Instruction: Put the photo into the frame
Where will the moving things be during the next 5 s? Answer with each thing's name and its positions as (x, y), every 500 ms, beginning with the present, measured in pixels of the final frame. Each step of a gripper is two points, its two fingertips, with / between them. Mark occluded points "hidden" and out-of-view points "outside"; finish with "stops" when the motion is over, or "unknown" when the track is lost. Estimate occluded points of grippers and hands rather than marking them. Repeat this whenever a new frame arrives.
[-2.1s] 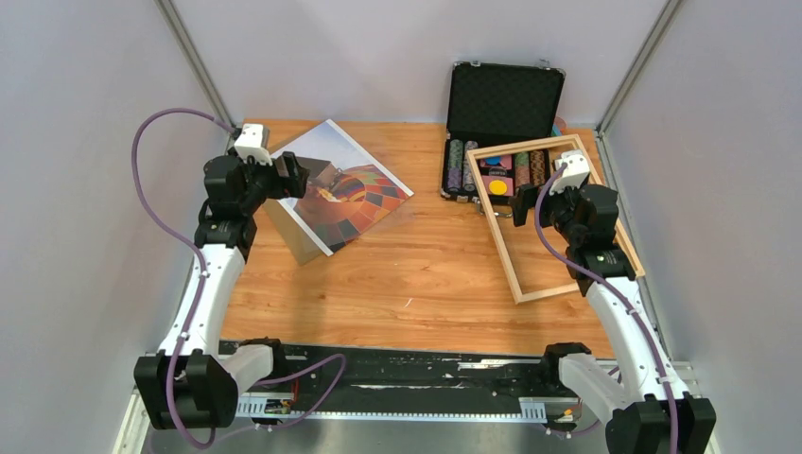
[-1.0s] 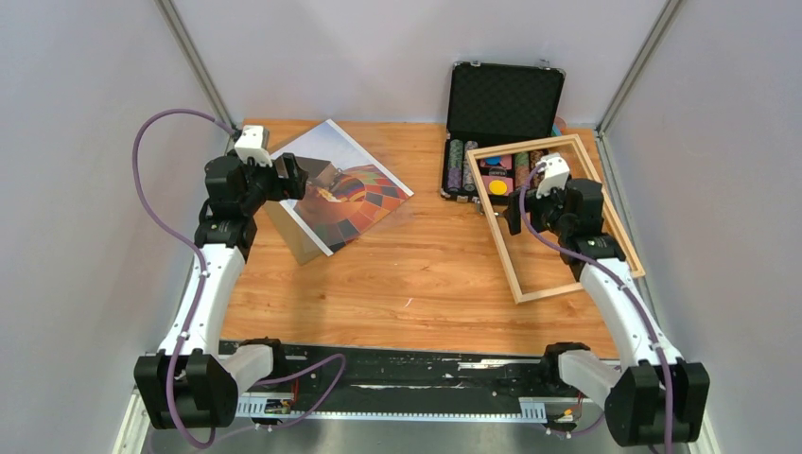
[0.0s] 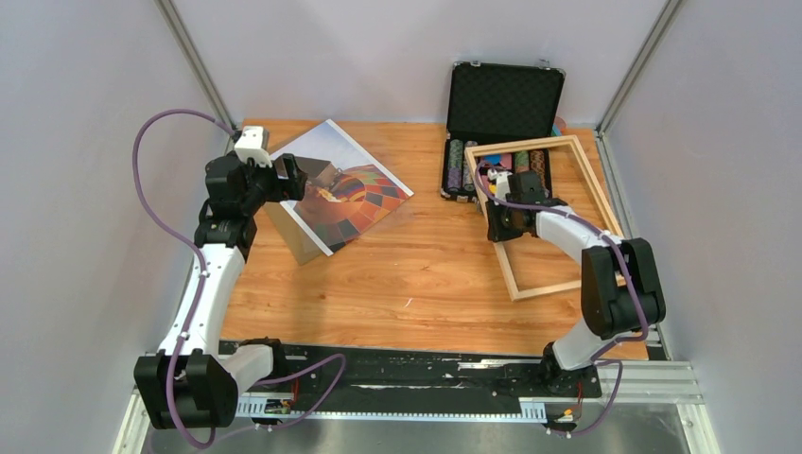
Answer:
wooden picture frame: (548, 214) (526, 215) (511, 208) (503, 212) (503, 212) (503, 212) (504, 212) (508, 212) (509, 209) (510, 209) (510, 217)
robot's left gripper: (271, 171)/(306, 173) (268, 172)/(303, 173) (267, 172)/(302, 174) (267, 173)/(302, 175) (270, 177)/(305, 178) (281, 205)/(313, 204) (294, 225)/(323, 220) (299, 232)/(327, 225) stops
robot's right gripper: (488, 238)/(495, 236) (469, 241)/(474, 239) (455, 234)/(460, 232) (438, 244)/(453, 240) (423, 226)/(450, 218) (390, 185)/(413, 174) (392, 172)/(412, 164) (387, 170)/(406, 164) (384, 174)/(402, 169) stops

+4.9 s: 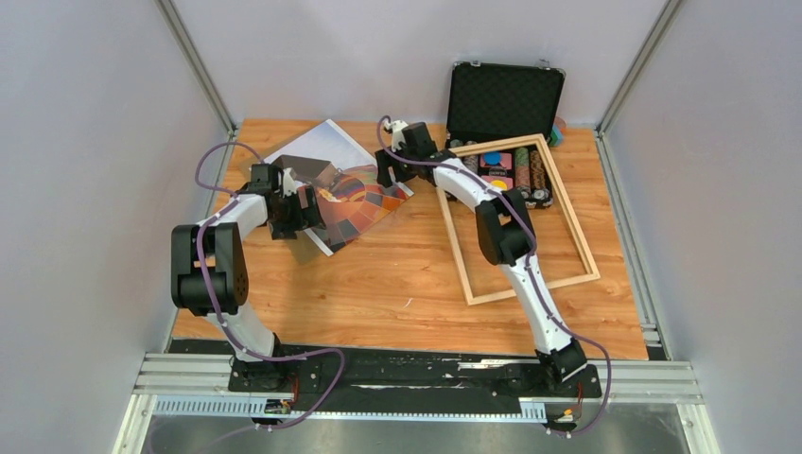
robot's right gripper: (382, 181)/(402, 172) (384, 172)/(403, 168) (383, 176)/(402, 173) (383, 175)/(399, 175) (391, 172)/(402, 174) (393, 169)/(400, 171) (397, 177)/(402, 179) (401, 185)/(405, 185) (406, 193)/(410, 195) (408, 200)/(413, 203) (400, 217)/(407, 222)

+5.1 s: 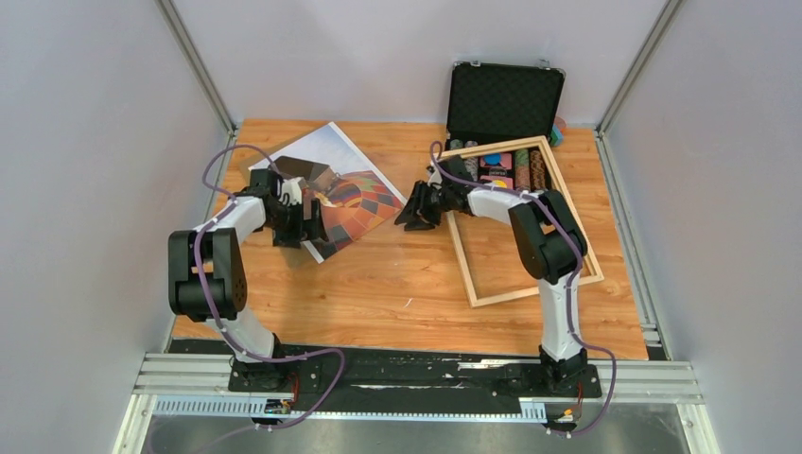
robot's left gripper: (301, 246)/(328, 241) (303, 247)/(330, 243) (288, 231)/(318, 229) (287, 241)/(316, 237) (292, 239)/(320, 235) (293, 239)/(320, 235) (299, 239)/(325, 235) stops
robot's right gripper: (397, 222)/(404, 227) (399, 234)/(410, 240) (402, 229)/(418, 236) (398, 230)/(413, 237) (393, 229)/(407, 237) (395, 225)/(405, 235) (398, 215)/(413, 226) (400, 219)/(418, 226) (407, 213)/(426, 219) (399, 202)/(417, 209) (397, 196)/(410, 204)

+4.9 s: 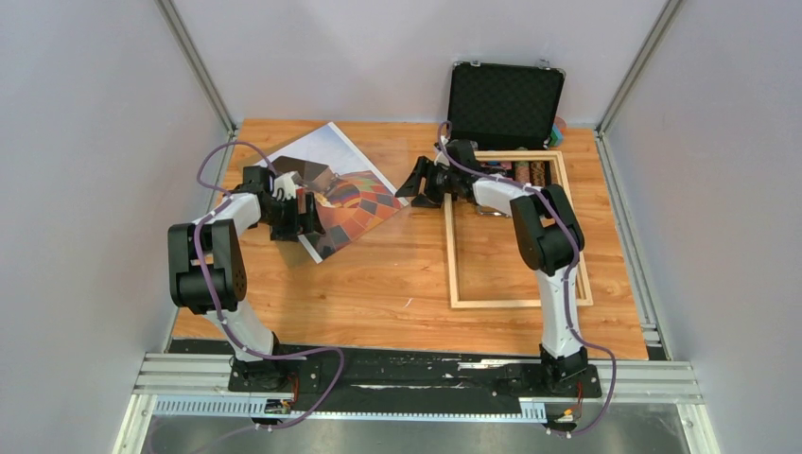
clear plastic sheet: (353, 202) (353, 203) (354, 204) (357, 204) (362, 201) (371, 195) (379, 190) (382, 183) (382, 184) (383, 188) (382, 196)
robot's left gripper: (301, 239)/(326, 235) (301, 239)/(326, 235) (304, 239)/(329, 234) (307, 239)/(332, 234) (308, 239)/(332, 234) (303, 216)/(328, 215) (314, 195)/(332, 191) (330, 176)/(337, 171) (344, 173)/(345, 168) (344, 176)/(344, 176) (341, 185)/(341, 185)
robot's right gripper: (397, 196)/(410, 204) (401, 199)/(410, 207) (396, 211)/(402, 219) (393, 214)/(396, 219) (400, 219)/(400, 219) (413, 201)/(413, 202) (418, 190)/(419, 190) (419, 194)/(419, 194) stops

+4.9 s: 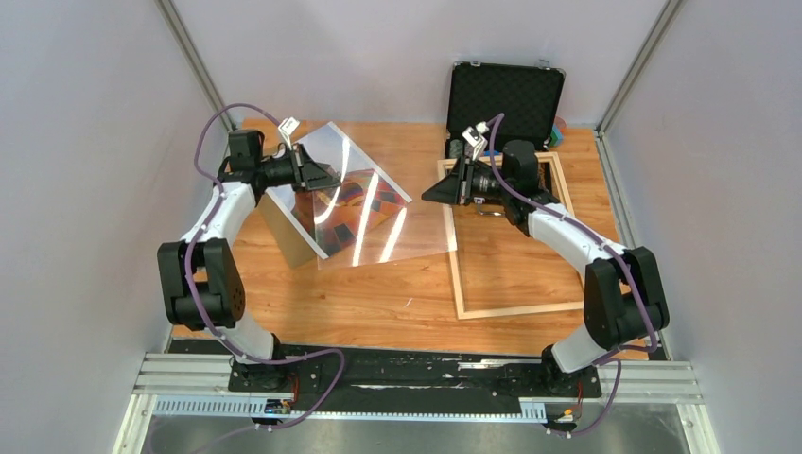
wooden picture frame: (513, 235) (513, 235) (513, 235) (513, 235) (511, 230) (501, 219) (473, 218) (447, 228) (439, 231) stops
clear plastic sheet: (382, 194) (380, 204) (380, 208) (378, 204) (376, 199) (373, 190) (371, 181) (379, 183) (387, 189) (397, 194) (412, 201)
robot's left gripper: (341, 182)/(341, 182) (342, 201)/(342, 201) (342, 204)/(342, 204) (341, 202)/(341, 202) (340, 197)/(340, 197) (338, 191)/(338, 191) (337, 179)/(337, 179) (340, 178)/(340, 178) (357, 180)/(357, 180) (365, 190)/(365, 190) (377, 194)/(377, 194)
robot's right gripper: (422, 194)/(424, 194) (425, 190)/(442, 191) (514, 170)/(544, 174) (554, 204)/(585, 210) (558, 231)/(575, 235) (562, 229)/(568, 230) (539, 222)/(545, 223) (500, 234)/(505, 235) (494, 235)/(499, 236) (486, 227)/(505, 232) (509, 200)/(528, 205)

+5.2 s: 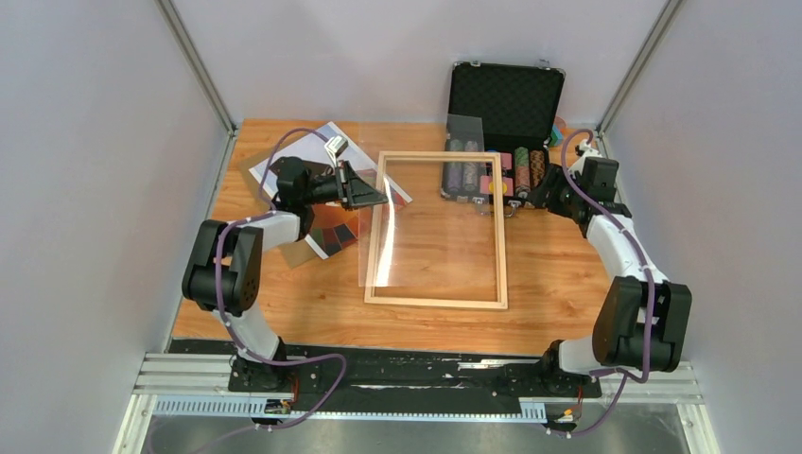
clear plastic sheet: (422, 204) (431, 211) (436, 214) (439, 217) (440, 218) (440, 218) (440, 220) (440, 222) stops
robot's left gripper: (388, 198)/(388, 198) (396, 205)/(396, 205) (400, 208)/(400, 208) (403, 211)/(403, 211) (407, 213)/(407, 213) (407, 213)/(407, 213) (407, 213)/(407, 213) (407, 215)/(407, 215) stops

